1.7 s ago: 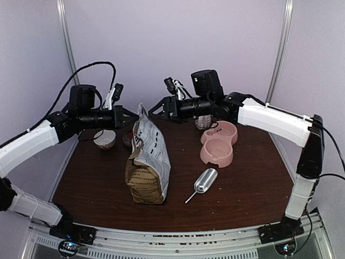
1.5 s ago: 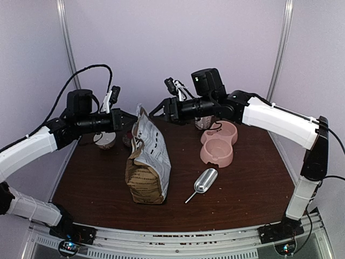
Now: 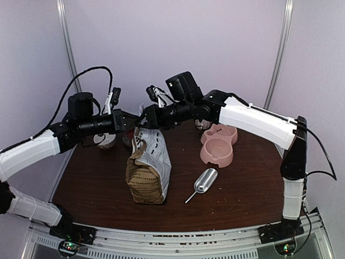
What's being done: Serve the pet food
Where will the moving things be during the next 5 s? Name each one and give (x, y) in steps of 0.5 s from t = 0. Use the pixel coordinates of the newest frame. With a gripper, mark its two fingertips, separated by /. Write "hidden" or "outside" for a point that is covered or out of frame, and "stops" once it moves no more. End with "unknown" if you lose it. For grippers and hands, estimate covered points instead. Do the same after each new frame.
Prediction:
robot's left gripper: (140, 120)/(140, 120) (140, 120)/(140, 120) (141, 121)/(141, 121) (142, 124)/(142, 124) (142, 124)/(142, 124) (143, 125)/(143, 125) (144, 126)/(144, 126) (144, 125)/(144, 125) (144, 125)/(144, 125) (142, 123)/(142, 123) (139, 124)/(139, 124)
robot's right gripper: (137, 125)/(144, 126) (140, 125)/(141, 125) (144, 125)/(144, 125) (149, 127)/(149, 127) (155, 126)/(155, 126) (158, 126)/(158, 126) (154, 126)/(158, 123) (146, 120)/(154, 116) (149, 122)/(150, 122) (154, 121)/(154, 121) (161, 119)/(161, 119)

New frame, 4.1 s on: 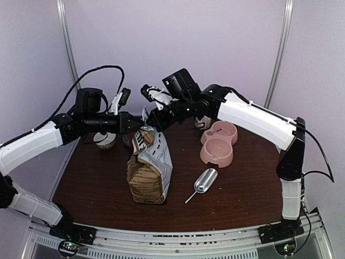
robot's left gripper: (144, 125)/(144, 125) (141, 123)/(141, 123) (138, 125)/(139, 125) (138, 125)/(139, 125) (139, 125)/(139, 125) (134, 122)/(134, 122) (123, 123)/(123, 123) (119, 120)/(129, 122) (127, 121)/(139, 122) (133, 122)/(143, 121) (136, 121)/(141, 120)
robot's right gripper: (149, 122)/(149, 122) (156, 120)/(156, 120) (162, 119)/(162, 119) (156, 114)/(165, 109) (156, 114)/(159, 112) (163, 101)/(163, 101) (173, 100)/(173, 100) (164, 102)/(171, 99) (155, 108)/(168, 103) (154, 121)/(166, 116) (152, 118)/(163, 114)

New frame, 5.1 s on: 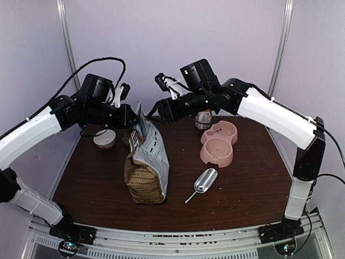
robot's left gripper: (137, 121)/(139, 121) (138, 122)/(139, 122) (134, 123)/(134, 123) (126, 126)/(127, 126) (123, 127)/(126, 128) (111, 123)/(130, 126) (111, 121)/(129, 118) (127, 128)/(139, 125) (139, 131)/(139, 131) (138, 132)/(138, 132) (135, 131)/(135, 131)
robot's right gripper: (149, 118)/(161, 114) (141, 128)/(147, 126) (150, 124)/(150, 124) (166, 122)/(166, 122) (165, 122)/(165, 122) (161, 110)/(171, 106) (175, 113)/(190, 107) (182, 121)/(197, 115) (163, 111)/(178, 107) (148, 125)/(164, 122) (156, 122)/(156, 122)

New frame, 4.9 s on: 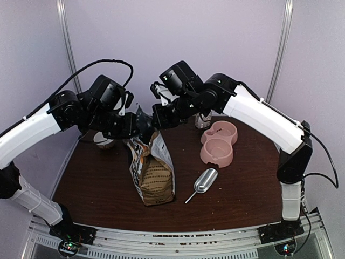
brown pet food bag: (151, 158) (150, 156) (149, 157) (149, 156) (149, 156) (150, 155) (150, 154) (149, 154) (149, 154) (147, 154) (143, 154)
robot's left gripper: (137, 132)/(138, 132) (124, 129)/(125, 129) (121, 132)/(122, 132) (125, 132)/(125, 132) (126, 132)/(126, 132) (128, 130)/(128, 130) (126, 130)/(127, 131) (113, 122)/(130, 127) (119, 116)/(134, 119) (126, 121)/(127, 122) (117, 119)/(117, 119)
robot's right gripper: (155, 123)/(155, 123) (166, 121)/(166, 121) (171, 120)/(178, 117) (159, 120)/(170, 107) (151, 121)/(155, 113) (157, 113)/(161, 108) (157, 111)/(165, 102) (184, 97)/(199, 87) (213, 105)/(230, 100) (215, 110)/(232, 106) (218, 110)/(235, 106)

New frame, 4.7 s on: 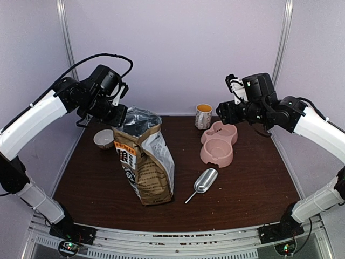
brown pet food bag: (146, 154) (141, 154) (136, 153) (135, 153) (135, 153) (136, 154) (138, 155) stops
robot's left gripper: (122, 120)/(122, 120) (113, 121)/(113, 121) (101, 113)/(112, 118) (110, 96)/(125, 105) (141, 117)/(150, 124) (150, 132)/(151, 133) (154, 129)/(154, 129) (151, 120)/(156, 120) (121, 102)/(130, 105) (137, 116)/(139, 117) (138, 118)/(139, 118)
robot's right gripper: (218, 111)/(234, 107) (216, 111)/(233, 107) (212, 113)/(229, 109) (205, 119)/(221, 115) (204, 122)/(220, 118) (205, 124)/(221, 120) (204, 124)/(220, 120) (198, 132)/(213, 129) (194, 143)/(209, 139) (193, 145)/(207, 141) (192, 145)/(206, 140)

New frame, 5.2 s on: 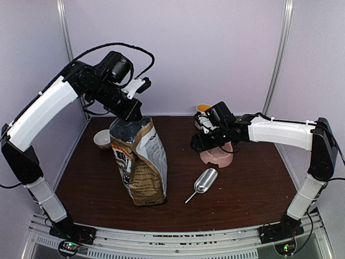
brown pet food bag: (140, 156) (142, 156) (142, 156) (141, 156) (139, 156) (132, 157) (125, 157) (115, 158) (113, 158) stops
pink double pet bowl: (218, 144) (218, 144) (218, 144) (218, 144) (218, 144) (217, 144) (216, 144) (213, 146) (201, 157) (200, 161) (200, 161)
metal scoop: (204, 182) (204, 182) (204, 182) (204, 182) (204, 182) (204, 182) (204, 182) (204, 182) (206, 185) (211, 192) (211, 192)
robot's left gripper: (140, 118)/(141, 119) (146, 112)/(149, 113) (123, 102)/(136, 107) (107, 120)/(122, 126) (115, 123)/(120, 125) (112, 122)/(112, 122) (102, 122)/(102, 122) (89, 122)/(90, 122) (90, 112)/(95, 114) (87, 114)/(98, 118) (80, 106)/(96, 113)
robot's right gripper: (192, 146)/(206, 141) (192, 146)/(206, 141) (192, 147)/(206, 142) (196, 143)/(211, 139) (218, 133)/(234, 130) (224, 144)/(238, 141) (224, 148)/(233, 146) (223, 150)/(227, 149) (214, 161)/(218, 159) (211, 167)/(219, 163) (208, 139)/(224, 134)

